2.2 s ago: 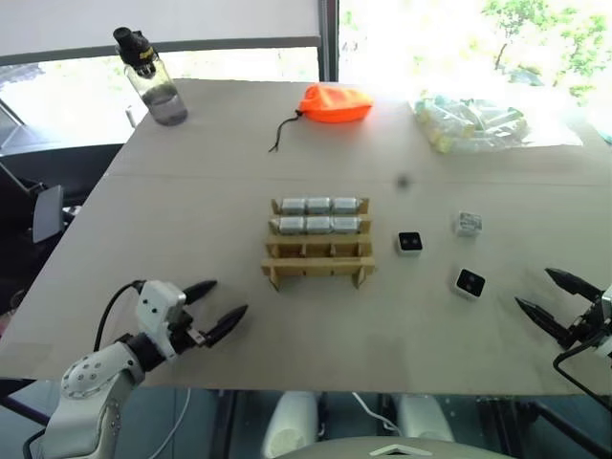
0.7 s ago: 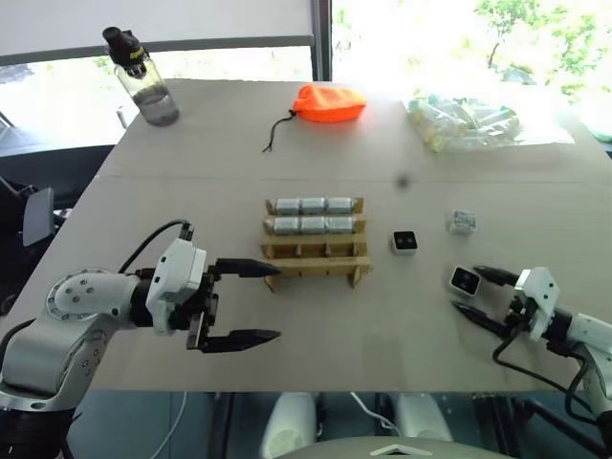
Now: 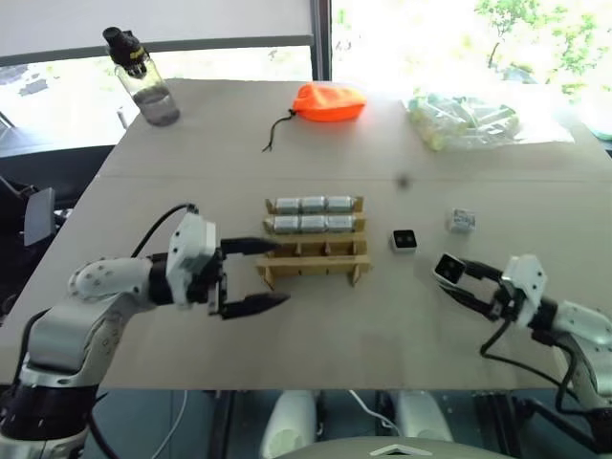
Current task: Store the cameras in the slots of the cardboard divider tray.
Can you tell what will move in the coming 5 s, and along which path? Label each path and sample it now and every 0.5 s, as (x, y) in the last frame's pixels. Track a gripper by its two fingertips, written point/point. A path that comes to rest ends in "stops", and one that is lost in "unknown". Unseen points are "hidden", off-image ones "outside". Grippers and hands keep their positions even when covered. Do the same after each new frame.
small silver camera with black face: (448, 270) (366, 244) (328, 246) (326, 255) (317, 251) (288, 241) (281, 246) stops
left gripper: (281, 246)/(291, 296) (305, 228)/(317, 269) (317, 233)/(325, 262) (319, 242)/(321, 256) (309, 238)/(313, 253) (284, 229)/(288, 247) (276, 234)/(279, 251) (281, 227)/(280, 252) (284, 204)/(281, 250) (282, 202)/(287, 252) (280, 207)/(289, 256)
right gripper: (455, 260)/(439, 284) (365, 228)/(366, 257) (326, 230)/(333, 255) (324, 233)/(332, 264) (351, 234)/(354, 279) (425, 264)/(412, 311) (442, 268)/(429, 312) (447, 267)/(433, 312) (457, 250)/(435, 287) (468, 225)/(438, 240) (462, 217)/(437, 221)

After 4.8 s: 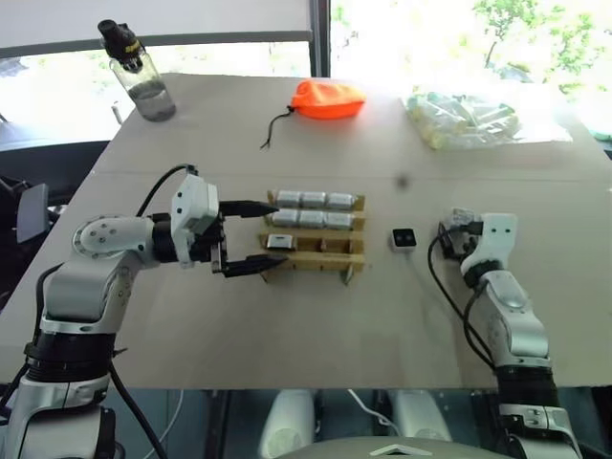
small silver cube camera: (464, 222) (443, 207) (341, 231) (330, 245) (325, 251) (326, 247) (315, 239) (304, 231) (306, 234) stops
left gripper: (280, 208)/(288, 258) (280, 204)/(291, 251) (311, 197)/(317, 241) (323, 217)/(325, 258) (328, 228)/(329, 260) (325, 232)/(328, 250) (314, 224)/(316, 243) (303, 217)/(305, 236) (306, 218)/(308, 238) (312, 219)/(313, 238) (311, 220)/(312, 239)
right gripper: (467, 223)/(441, 224) (453, 205)/(430, 215) (342, 214)/(348, 239) (329, 233)/(335, 253) (322, 237)/(329, 259) (331, 233)/(338, 263) (377, 253)/(374, 290) (423, 273)/(410, 317) (425, 274)/(413, 322) (426, 279)/(415, 329) (427, 280)/(417, 331)

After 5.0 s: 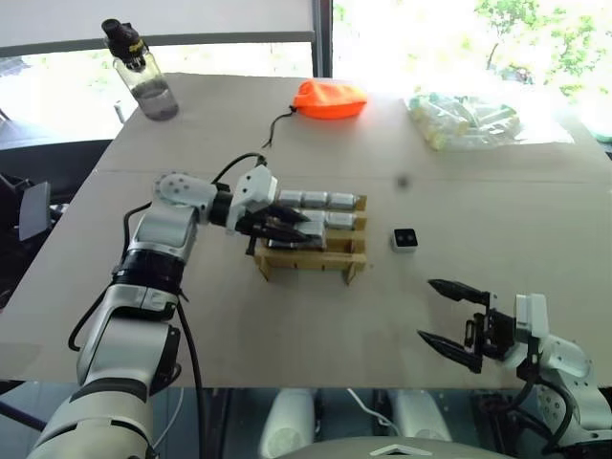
small silver camera with black face: (405, 241) (405, 241) (405, 241) (405, 241) (405, 241) (405, 241) (405, 238) (389, 229) (362, 227) (339, 228) (337, 227)
left gripper: (311, 220)/(312, 239) (306, 227)/(308, 246) (306, 227)/(308, 246) (312, 224)/(309, 252) (304, 208)/(300, 255) (273, 208)/(282, 256) (263, 212)/(274, 262) (288, 208)/(292, 258) (320, 200)/(319, 241) (339, 203)/(332, 234) (336, 206)/(331, 233)
right gripper: (427, 280)/(417, 331) (428, 279)/(417, 330) (430, 278)/(419, 327) (429, 273)/(414, 319) (421, 248)/(395, 276) (413, 241)/(385, 255) (415, 238)/(390, 244) (398, 220)/(379, 240) (364, 212)/(360, 238) (336, 214)/(342, 235) (369, 232)/(368, 262)

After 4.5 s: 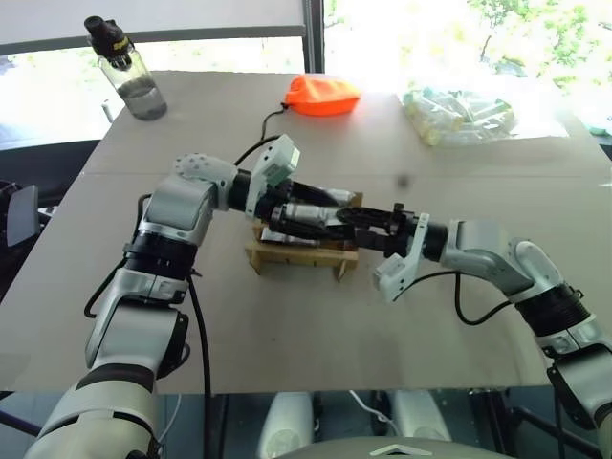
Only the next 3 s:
small silver camera with black face: (339, 228) (337, 227) (334, 227) (333, 228) (335, 236) (335, 240) (334, 242)
left gripper: (339, 203)/(332, 234) (336, 206)/(331, 233) (332, 210)/(331, 232) (331, 214)/(332, 233) (330, 223)/(331, 240) (303, 224)/(309, 247) (259, 222)/(275, 255)
right gripper: (336, 214)/(342, 235) (369, 232)/(368, 262) (403, 250)/(393, 289) (429, 266)/(415, 315) (429, 270)/(417, 321) (440, 273)/(426, 321) (455, 277)/(442, 320)

